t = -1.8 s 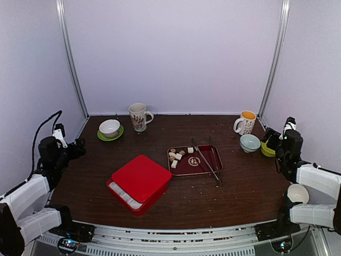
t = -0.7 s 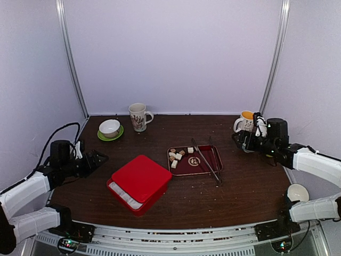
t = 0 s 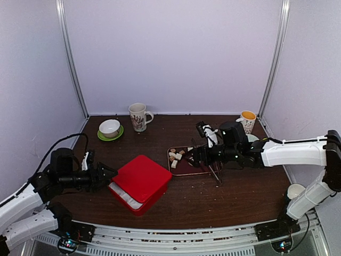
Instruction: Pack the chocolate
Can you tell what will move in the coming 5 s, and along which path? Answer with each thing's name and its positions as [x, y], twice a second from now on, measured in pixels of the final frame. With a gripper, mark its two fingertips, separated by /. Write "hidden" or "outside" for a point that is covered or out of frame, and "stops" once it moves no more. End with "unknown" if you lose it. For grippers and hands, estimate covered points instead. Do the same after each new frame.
red tin lid: [141, 178] [141, 178] [141, 178] [141, 179] [140, 179] [139, 179] [137, 177] [135, 173] [127, 168] [116, 162] [105, 156]
red tin box with white paper liners: [137, 188] [137, 188] [137, 188] [137, 188] [137, 188] [137, 188] [136, 189] [132, 189] stops
robot's left gripper: [110, 181]/[117, 173] [115, 188]/[123, 174] [114, 182]/[122, 166] [118, 188]/[127, 171] [120, 190]/[130, 173] [122, 189]/[131, 173] [125, 180]/[130, 169] [126, 167]/[127, 164] [124, 147]/[125, 146] [105, 120]/[107, 120] [100, 142]/[103, 143]
robot's right gripper: [183, 157]/[197, 150] [162, 154]/[176, 151] [154, 164]/[168, 164] [150, 166]/[163, 167] [149, 168]/[161, 169] [147, 170]/[159, 171] [145, 173]/[156, 173] [148, 169]/[158, 169] [163, 148]/[174, 147] [169, 148]/[181, 146] [171, 149]/[184, 147]

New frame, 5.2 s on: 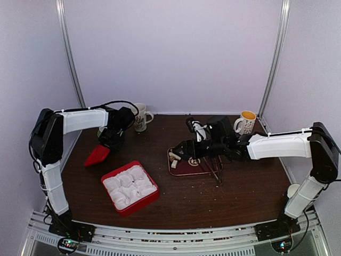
red tin lid: [100, 153] [105, 156] stops
red tin box with white paper liners: [131, 188] [131, 188] [131, 188] [131, 188] [131, 189] [134, 184] [140, 174] [142, 167] stops
robot's left gripper: [106, 146]/[113, 149] [114, 153]/[125, 157] [120, 158]/[130, 164] [123, 162]/[132, 167] [126, 168]/[131, 171] [126, 167]/[128, 168] [125, 162]/[126, 162] [124, 157]/[126, 157] [121, 154]/[132, 152] [109, 152]/[127, 149] [107, 157]/[125, 156]
robot's right gripper: [173, 151]/[186, 148] [178, 154]/[191, 150] [186, 158]/[199, 153] [186, 157]/[199, 151] [186, 157]/[199, 151] [187, 158]/[200, 152] [188, 160]/[201, 154] [187, 154]/[202, 148] [193, 147]/[209, 143] [203, 144]/[221, 142] [208, 146]/[225, 144]

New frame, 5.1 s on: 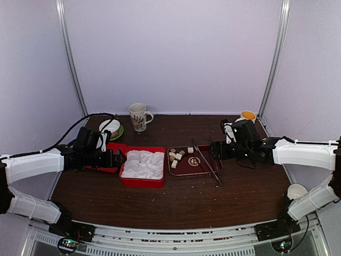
red tin box with white paper liners: [142, 167] [142, 167] [143, 167] [144, 167] [145, 167] [147, 163] [149, 160] stops
robot's left gripper: [110, 160]/[126, 159] [120, 170]/[133, 169] [124, 172]/[136, 170] [124, 170]/[133, 167] [125, 167]/[131, 165] [127, 165]/[131, 163] [128, 160]/[139, 155] [119, 150]/[137, 147] [107, 138]/[126, 140] [92, 132]/[112, 135] [74, 135]/[94, 135]
robot's right gripper: [208, 149]/[224, 147] [208, 159]/[223, 157] [208, 163]/[222, 160] [208, 162]/[223, 159] [208, 163]/[222, 160] [208, 169]/[222, 166] [203, 165]/[220, 160] [191, 142]/[210, 136] [187, 128]/[208, 123] [179, 123]/[201, 118] [183, 139]/[204, 133]

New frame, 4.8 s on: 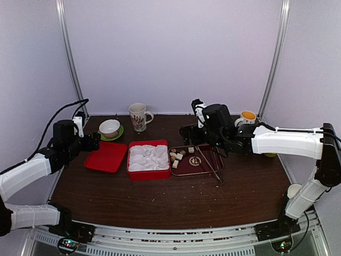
robot's left gripper: [81, 135]/[100, 136] [69, 134]/[89, 136] [69, 136]/[87, 137] [68, 136]/[87, 137] [68, 135]/[87, 136] [68, 135]/[87, 136] [68, 135]/[87, 136] [68, 135]/[87, 136] [68, 135]/[87, 136] [72, 134]/[91, 136] [72, 133]/[91, 136]
robot's right gripper: [180, 131]/[202, 126] [187, 146]/[208, 140] [191, 151]/[211, 145] [197, 154]/[217, 148] [205, 160]/[225, 155] [207, 166]/[225, 162] [206, 165]/[220, 162] [205, 166]/[217, 164] [205, 166]/[215, 164] [204, 166]/[215, 163] [205, 163]/[215, 160]

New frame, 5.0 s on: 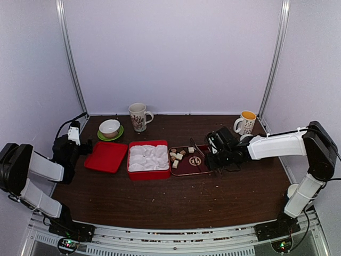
metal tongs: [209, 155] [209, 155] [208, 156] [208, 170] [208, 179] [208, 179] [208, 179] [212, 179] stops
robot's right gripper: [205, 163]/[215, 160] [206, 162]/[216, 159] [205, 163]/[215, 160] [205, 162]/[215, 159] [205, 167]/[216, 165] [210, 172]/[221, 171] [210, 173]/[218, 173] [216, 169]/[217, 169] [219, 161]/[219, 161] [210, 162]/[224, 161] [203, 176]/[222, 172]

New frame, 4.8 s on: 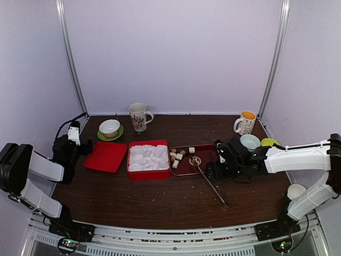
metal tongs: [214, 179] [214, 179] [214, 179] [215, 179] [219, 165] [222, 158] [222, 158] [222, 158] [221, 158] [221, 159] [218, 162]
robot's right gripper: [205, 171]/[224, 168] [204, 180]/[222, 175] [205, 184]/[223, 179] [209, 184]/[220, 181] [214, 171]/[224, 168] [216, 163]/[226, 160] [216, 164]/[226, 160] [216, 164]/[225, 161] [216, 164]/[225, 161] [215, 165]/[225, 162] [214, 170]/[223, 165]

